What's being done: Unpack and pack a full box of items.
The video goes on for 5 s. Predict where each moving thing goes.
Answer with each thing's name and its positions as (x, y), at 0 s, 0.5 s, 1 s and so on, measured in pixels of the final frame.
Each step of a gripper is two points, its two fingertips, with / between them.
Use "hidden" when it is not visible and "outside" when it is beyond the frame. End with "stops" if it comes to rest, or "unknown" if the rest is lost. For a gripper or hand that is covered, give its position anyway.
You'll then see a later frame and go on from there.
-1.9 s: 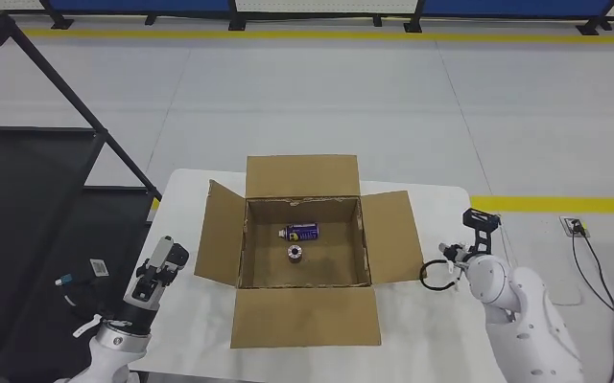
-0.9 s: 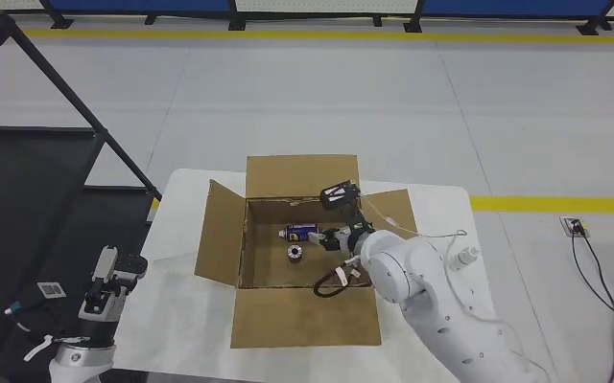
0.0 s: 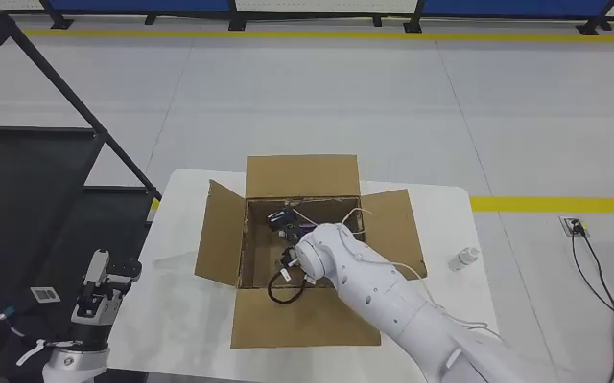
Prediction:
silver metal cylinder: (295, 254) hidden hidden (293, 221) (333, 213) (432, 235) (446, 278) (447, 288) (447, 288) (447, 288) hidden
robot's right gripper: (273, 264)/(315, 239) (281, 259)/(304, 247) (287, 256)/(295, 251) (283, 228)/(292, 224) (322, 212)/(332, 209) (433, 234)/(444, 237) (440, 277)/(449, 282) (442, 286)/(451, 290) (435, 276)/(462, 289) (399, 236)/(457, 237) (297, 231)/(345, 204)

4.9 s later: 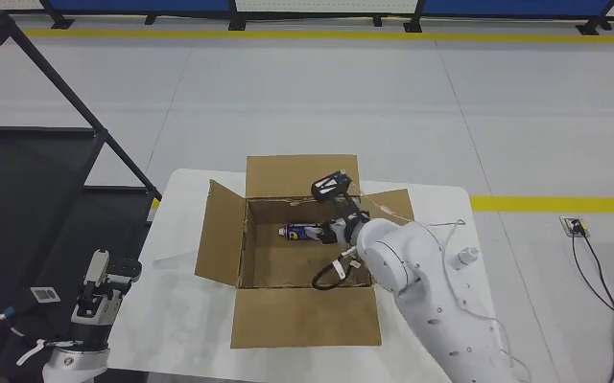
open cardboard box: (306, 250) (306, 250) (306, 250) (306, 250) (306, 250) (306, 250) (306, 250) (301, 252) (296, 255) stops
blue spray can: (299, 232) (299, 232) (299, 232) (299, 232) (299, 232) (299, 232) (299, 232) (296, 232) (292, 238) (288, 243) (286, 249)
robot's left gripper: (129, 261)/(99, 253) (129, 261)/(99, 253) (129, 261)/(99, 253) (129, 261)/(99, 253) (139, 262)/(116, 256) (153, 268)/(138, 267) (153, 267)/(138, 267) (138, 271)/(116, 272) (134, 274)/(111, 276) (132, 273)/(108, 274) (135, 269)/(112, 268)
robot's right gripper: (303, 233)/(354, 206) (296, 232)/(345, 204) (294, 255)/(321, 211) (298, 263)/(319, 218) (299, 267)/(315, 220) (291, 284)/(295, 234) (265, 294)/(267, 240) (242, 293)/(251, 238) (236, 289)/(249, 234) (274, 274)/(292, 228) (288, 276)/(302, 229)

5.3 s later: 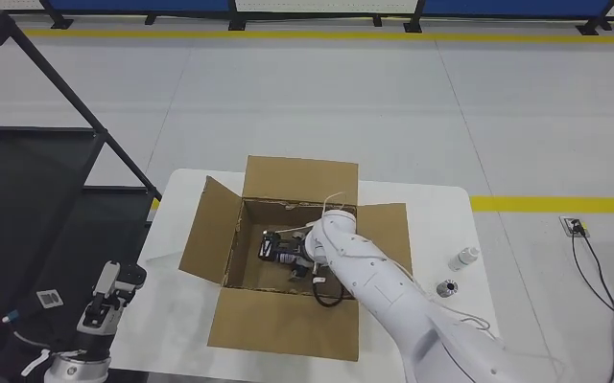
blue spray can: (286, 255) (286, 257) (285, 259) (282, 254) (274, 238) (264, 224) (265, 223) (283, 215) (358, 235) (443, 274) (443, 286)
robot's left gripper: (134, 267)/(111, 265) (135, 264)/(113, 262) (134, 264)/(111, 261) (134, 262)/(112, 258) (140, 255)/(119, 250) (142, 252)/(122, 246) (140, 255)/(119, 249) (140, 262)/(121, 258) (161, 255)/(148, 251) (180, 247)/(174, 242) (173, 246)/(166, 240)
robot's right gripper: (290, 284)/(300, 236) (292, 272)/(296, 253) (290, 275)/(295, 251) (285, 265)/(289, 251) (274, 250)/(278, 235) (264, 234)/(268, 220) (271, 238)/(277, 222) (271, 233)/(278, 217) (377, 231)/(394, 221) (431, 283)/(443, 283) (422, 290)/(434, 290)

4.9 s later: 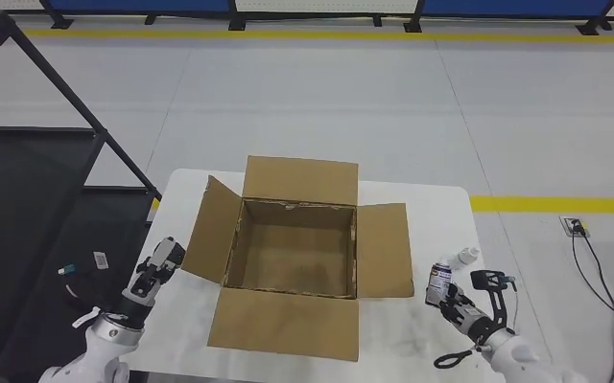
blue spray can: (439, 282) (458, 301) (466, 294) (465, 291) stops
robot's left gripper: (175, 246)/(169, 240) (172, 247)/(164, 241) (171, 248)/(162, 242) (168, 249)/(159, 244) (168, 249)/(158, 244) (150, 248)/(135, 241) (134, 251)/(112, 244) (134, 254)/(111, 248) stops
robot's right gripper: (428, 288)/(440, 288) (447, 304)/(459, 306) (457, 298)/(470, 302) (447, 293)/(483, 301) (448, 289)/(490, 300) (433, 286)/(454, 274) (411, 267)/(421, 262) (397, 260)/(403, 258) (392, 258)/(397, 257) (387, 257)/(390, 257) (381, 258)/(384, 257)

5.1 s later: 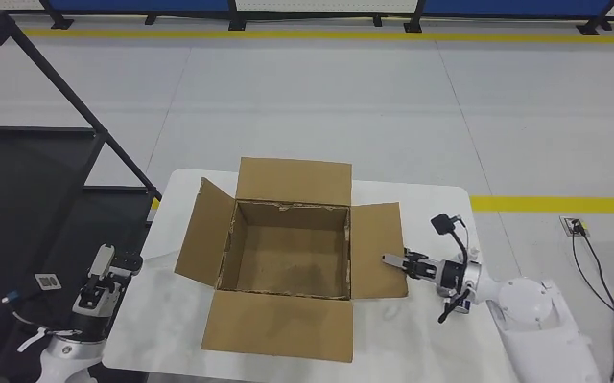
blue spray can: (461, 292) (461, 292) (461, 292) (462, 292) (463, 291) (465, 288) (480, 285) (448, 267) (380, 237) (296, 241) (287, 249)
robot's left gripper: (131, 254)/(106, 247) (142, 253)/(120, 246) (148, 251)/(128, 245) (143, 250)/(122, 245) (145, 249)/(122, 244) (143, 249)/(119, 244) (141, 250)/(118, 245) (136, 252)/(110, 248) (105, 263)/(66, 260) stops
robot's right gripper: (382, 257)/(389, 255) (437, 277)/(477, 286) (439, 303)/(491, 306) (439, 304)/(493, 306) (438, 303)/(485, 305) (446, 301)/(476, 303) (461, 299)/(480, 302) (486, 276)/(509, 279) (375, 261)/(393, 247) (297, 257)/(310, 241) (289, 266)/(301, 250)

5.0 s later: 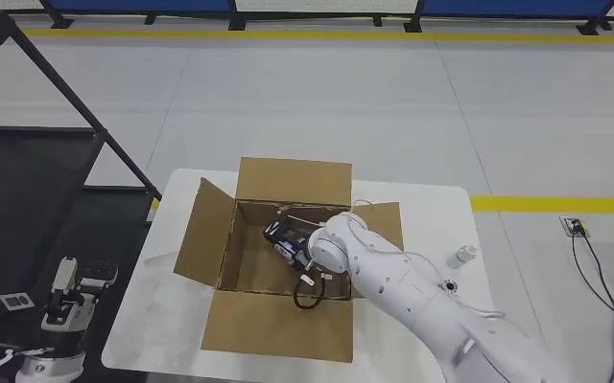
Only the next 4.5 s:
blue spray can: (287, 249) (291, 251) (296, 253) (298, 255) (298, 255) (298, 255) (298, 255) (298, 255) hidden hidden
silver metal cylinder: (447, 288) hidden hidden (447, 288) (447, 288) (448, 284) (429, 265) (369, 250) (299, 257) (271, 260)
robot's right gripper: (289, 266)/(301, 250) (276, 273)/(305, 237) (279, 265)/(319, 223) (424, 292)/(480, 280) (430, 295)/(473, 289) (428, 288)/(453, 285) (437, 261)/(447, 259) (332, 247)/(341, 239) (271, 258)/(278, 251) (262, 266)/(273, 255)

